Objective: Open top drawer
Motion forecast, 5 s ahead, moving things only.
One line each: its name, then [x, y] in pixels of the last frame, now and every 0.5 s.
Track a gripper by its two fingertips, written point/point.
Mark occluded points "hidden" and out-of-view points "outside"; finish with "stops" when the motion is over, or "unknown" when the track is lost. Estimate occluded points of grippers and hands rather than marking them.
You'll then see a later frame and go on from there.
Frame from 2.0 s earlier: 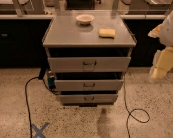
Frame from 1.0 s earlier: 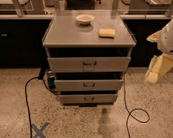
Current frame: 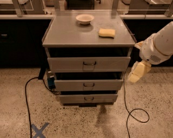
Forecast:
robot gripper: [135, 46]/[130, 82] [126, 48]/[119, 83] [120, 51]/[114, 84] [115, 54]/[110, 84] [113, 55]/[109, 84] [112, 55]/[107, 83] [108, 55]/[104, 81] [104, 55]/[100, 79] [103, 55]/[98, 79] [102, 55]/[97, 79] [101, 55]/[96, 79]

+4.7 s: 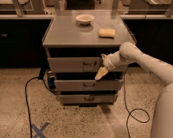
grey drawer with metal handle: [89, 59] [89, 59] [89, 60] [89, 60] [89, 61] [89, 62] stops
robot gripper: [101, 55]/[96, 79] [101, 55]/[96, 79] [101, 56]/[97, 80] [101, 56]/[97, 80] [100, 57]/[96, 81] [99, 58]/[96, 81] [99, 58]/[96, 82] [99, 59]/[96, 82] [101, 60]/[98, 85] [102, 62]/[99, 88] [102, 62]/[99, 88]

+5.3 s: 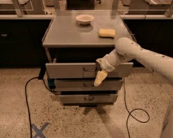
grey drawer with metal handle: [89, 63] [89, 63] [89, 63] [89, 63] [89, 65] [90, 68] [90, 68] [90, 69] [90, 70] [90, 71] [90, 71]
robot gripper: [96, 60]/[96, 85] [95, 58]/[95, 84] [95, 58]/[95, 83] [96, 59]/[96, 83] [98, 63]/[98, 86] [100, 66]/[101, 90] [100, 67]/[101, 91] [101, 71]/[105, 97] [102, 73]/[106, 100] [101, 74]/[106, 101] [101, 76]/[106, 103]

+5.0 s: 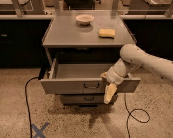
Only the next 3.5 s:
grey drawer with metal handle: [90, 71] [90, 72] [90, 75] [90, 77] [91, 80] [91, 81] [91, 82] [92, 84]
robot gripper: [101, 76]/[106, 103] [99, 77]/[106, 105] [98, 83]/[106, 112] [97, 86]/[106, 116] [97, 92]/[108, 125] [97, 93]/[108, 127] [97, 95]/[109, 129] [99, 99]/[112, 136]

